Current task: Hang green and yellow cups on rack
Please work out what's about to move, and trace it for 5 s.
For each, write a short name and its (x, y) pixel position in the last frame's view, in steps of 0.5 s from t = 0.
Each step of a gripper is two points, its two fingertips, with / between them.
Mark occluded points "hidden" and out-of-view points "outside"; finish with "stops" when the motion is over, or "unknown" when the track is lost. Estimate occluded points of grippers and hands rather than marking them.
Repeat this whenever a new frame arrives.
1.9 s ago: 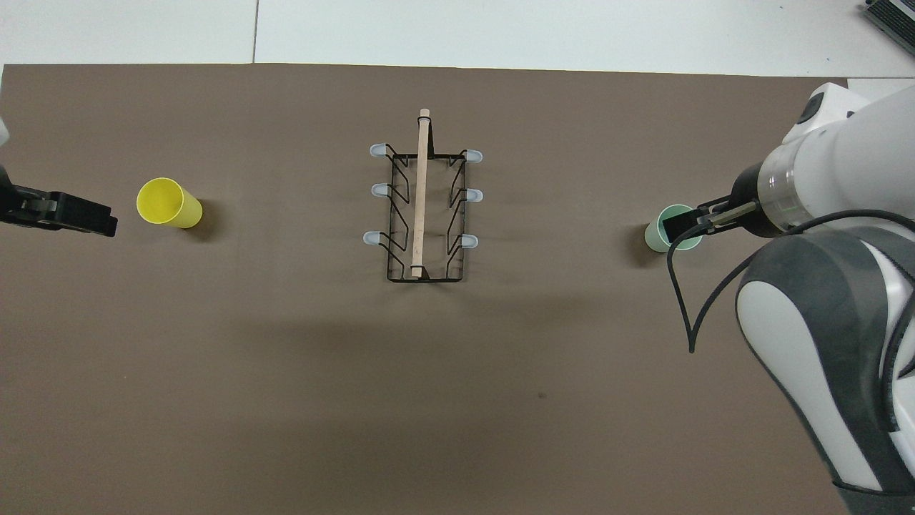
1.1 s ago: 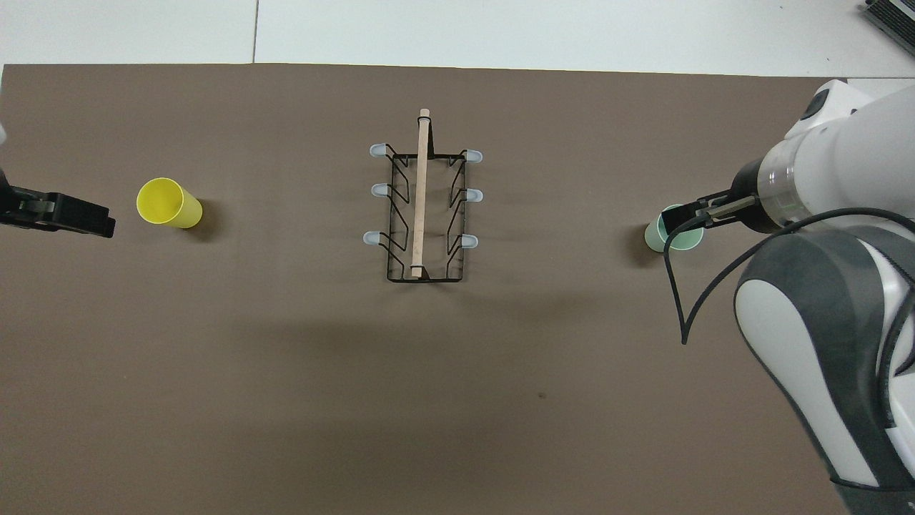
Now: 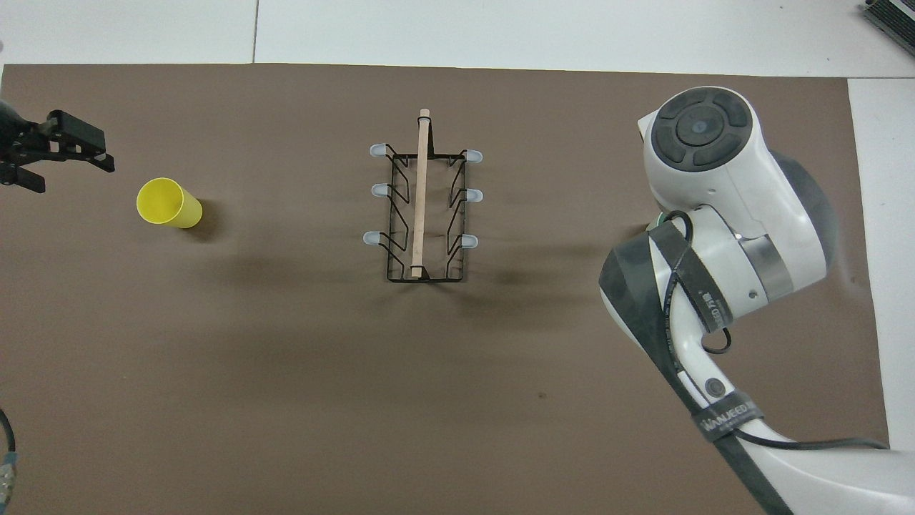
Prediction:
yellow cup: (170, 203) (170, 203) (170, 203) (170, 203) (170, 203) (170, 203) (170, 203) (170, 202) (173, 199) (176, 181) (140, 157)
robot's left gripper: (106, 165)/(40, 184) (117, 138)/(68, 176) (104, 121)/(81, 171) (100, 130)/(93, 180) (112, 153)/(114, 202) (118, 191)/(128, 237) (145, 203)/(158, 247) (172, 190)/(193, 230) (177, 181)/(200, 220) (200, 167)/(217, 197) (139, 128)/(155, 168)
robot's right gripper: (711, 183)/(682, 240) (679, 180)/(665, 238) (655, 192)/(642, 244) (635, 211)/(626, 259) (649, 199)/(645, 248) (657, 199)/(657, 249) (662, 208)/(664, 257) (669, 207)/(672, 256) (676, 211)/(679, 246) (676, 201)/(675, 238) (668, 196)/(657, 234)

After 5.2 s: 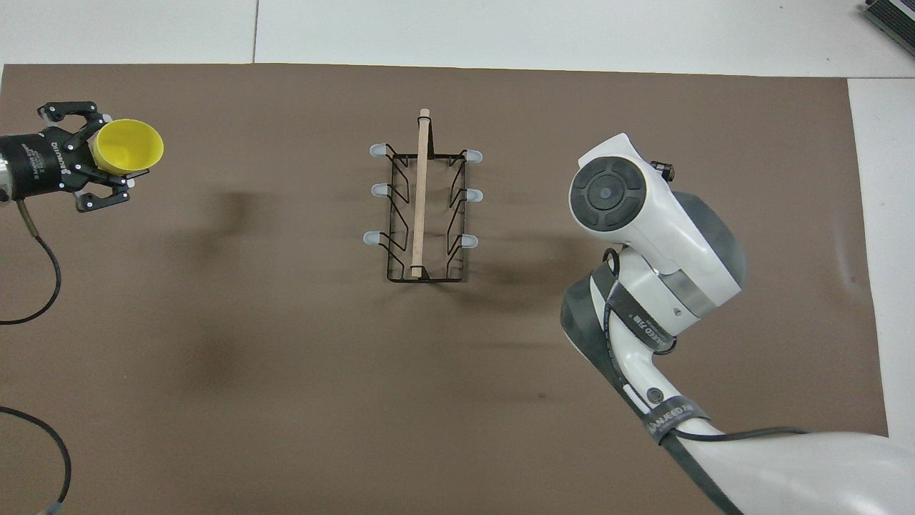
yellow cup: (126, 147) (161, 153) (199, 143) (246, 138) (294, 142) (302, 153) (331, 193) (357, 227) (371, 237) (379, 241) (382, 242)
green cup: hidden (601, 194) (565, 137) (502, 131) (482, 178) (470, 214) (467, 225) (463, 231) (455, 216) (454, 212) (458, 225)
robot's left gripper: (127, 124)/(140, 167) (173, 124)/(165, 165) (203, 108)/(179, 142) (250, 107)/(216, 132) (299, 118)/(260, 137) (337, 147)/(298, 165) (365, 186)/(327, 205) (374, 205)/(338, 224) (388, 205)/(338, 230) (372, 177)/(318, 206) (300, 147)/(237, 168)
robot's right gripper: (650, 198)/(634, 236) (610, 169)/(585, 207) (572, 116)/(543, 155) (508, 103)/(478, 140) (486, 155)/(456, 191) (466, 197)/(438, 232) (464, 209)/(437, 242) (465, 211)/(438, 243) (454, 192)/(425, 225) (453, 187)/(424, 219) (459, 207)/(432, 237)

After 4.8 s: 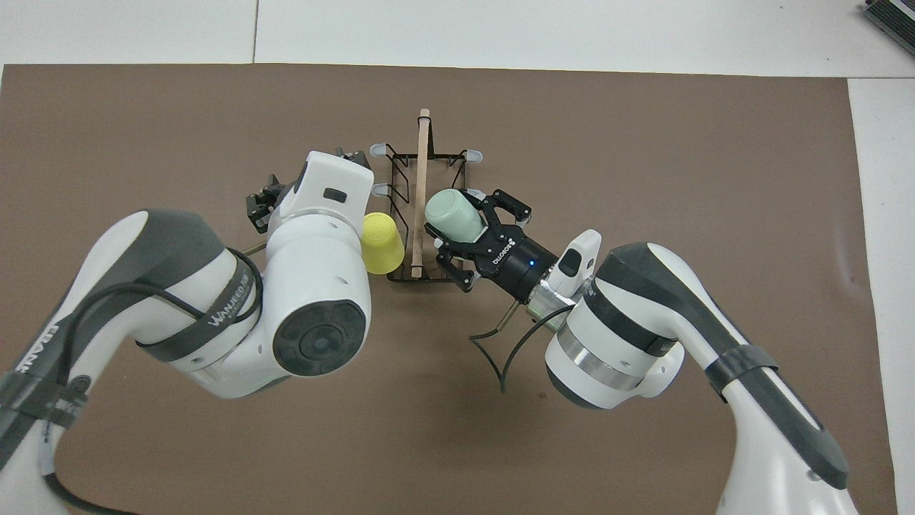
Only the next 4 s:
green cup: (456, 217) (459, 233) (459, 241) stops
robot's left gripper: (339, 154)/(280, 180) (258, 140)/(192, 154) (175, 156)/(106, 162) (69, 181)/outside (61, 207)/outside (84, 224)/(8, 216) (74, 226)/outside (71, 234)/outside (72, 234)/outside
robot's right gripper: (456, 194)/(428, 225) (461, 215)/(434, 245) (473, 208)/(434, 250) (496, 173)/(453, 219) (540, 116)/(503, 175) (597, 99)/(575, 165) (673, 138)/(658, 203) (712, 177)/(684, 231) (729, 194)/(688, 238)

